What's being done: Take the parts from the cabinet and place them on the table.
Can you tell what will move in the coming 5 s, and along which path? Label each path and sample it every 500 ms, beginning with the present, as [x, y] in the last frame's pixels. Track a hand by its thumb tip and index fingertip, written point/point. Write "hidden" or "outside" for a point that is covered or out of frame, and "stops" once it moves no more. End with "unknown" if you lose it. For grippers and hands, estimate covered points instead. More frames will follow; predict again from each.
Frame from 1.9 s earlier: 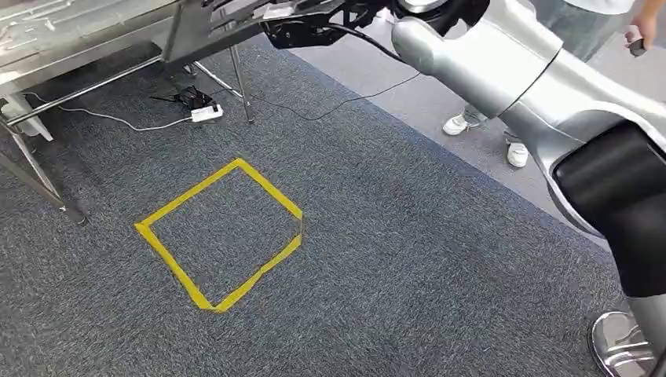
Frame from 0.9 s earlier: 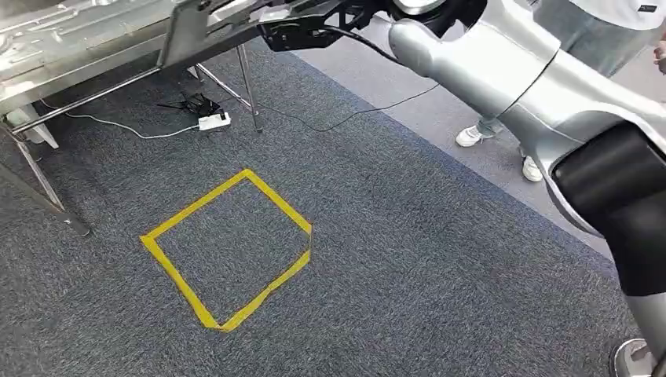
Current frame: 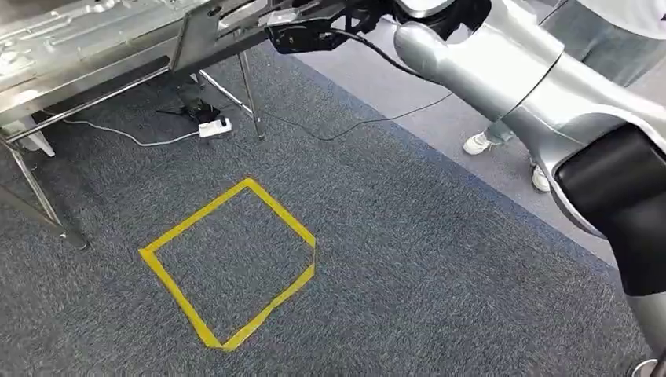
black plastic panel: [287, 0] [295, 0] [304, 0] [313, 0] [318, 0] [333, 0] [343, 2] [343, 4] stops
right robot hand: outside outside outside [353, 7]/[342, 0] [356, 8]/[346, 0] [369, 8]/[358, 0] [372, 13]/[360, 0] [364, 20]/[352, 0] stops

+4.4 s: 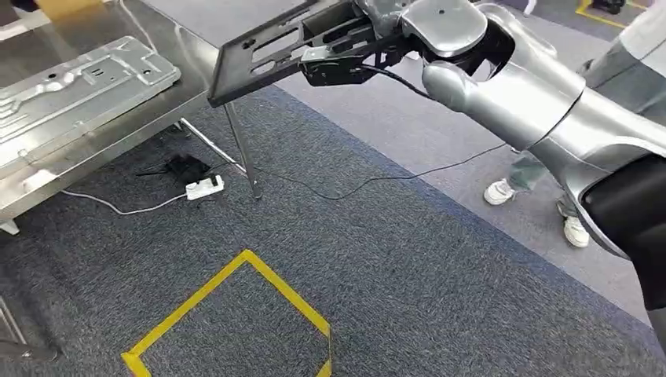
black plastic panel: [349, 8] [347, 8] [345, 7] [342, 7] [341, 6] [343, 5] [342, 5] [340, 5] [337, 4] [305, 4] [275, 4]
right robot hand: [368, 25]/[355, 0] [367, 24]/[354, 0] [366, 24]/[352, 0] [363, 22]/[349, 0] [363, 22]/[348, 0] [364, 21]/[350, 0] [365, 21]/[350, 0] [363, 21]/[348, 0] [361, 22]/[346, 0] [329, 22]/[313, 0] [299, 20]/[284, 0]

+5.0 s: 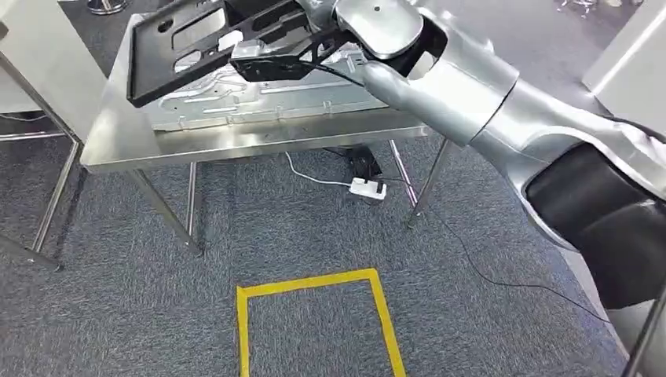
black plastic panel: [275, 4] [288, 4] [294, 10] [299, 16] [304, 22] [307, 29] [283, 34] [282, 34] [281, 33] [284, 44] [286, 56]
right robot hand: [299, 20]/[284, 0] [309, 18]/[295, 0] [312, 25]/[295, 0] [315, 33]/[295, 0] [316, 41]/[295, 3] [316, 51]/[293, 9] [292, 55]/[270, 12] [291, 55]/[269, 12] [291, 54]/[268, 12] [294, 65]/[272, 24] [297, 77]/[275, 37]

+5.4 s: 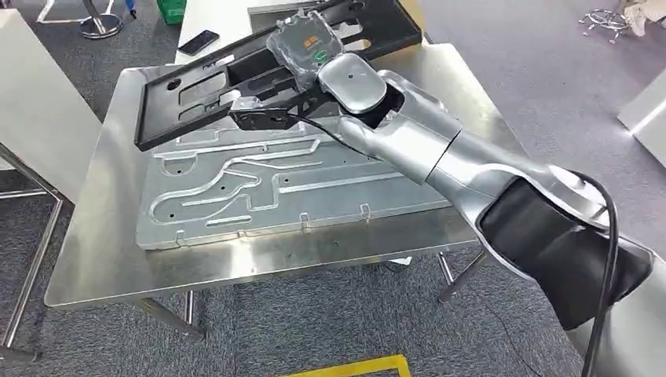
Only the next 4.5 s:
black plastic panel: [280, 61] [276, 84] [273, 114] [291, 140] [299, 184] [290, 185] [298, 177] [294, 155] [290, 134] [288, 121]
right robot hand: [292, 79]/[272, 40] [296, 101]/[278, 65] [299, 129]/[281, 96] [307, 136]/[289, 93] [304, 144]/[279, 86] [312, 149]/[289, 95] [315, 146]/[293, 93] [322, 138]/[303, 86] [330, 130]/[312, 79] [334, 125]/[317, 75]

